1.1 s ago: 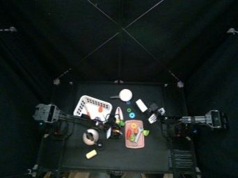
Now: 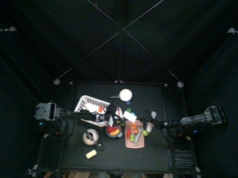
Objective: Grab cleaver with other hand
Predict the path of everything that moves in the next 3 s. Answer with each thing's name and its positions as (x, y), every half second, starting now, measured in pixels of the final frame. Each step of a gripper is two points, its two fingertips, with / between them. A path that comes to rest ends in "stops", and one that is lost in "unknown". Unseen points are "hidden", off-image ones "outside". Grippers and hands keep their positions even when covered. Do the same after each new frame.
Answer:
white cleaver with black handle: (132, 118) (131, 120) (131, 121) (131, 122) stops
right gripper: (136, 120)/(137, 119) (135, 122)/(136, 120) (135, 122)/(135, 121) (135, 122)/(135, 121) (135, 123)/(135, 121) (134, 123)/(135, 120) (135, 126)/(137, 119)

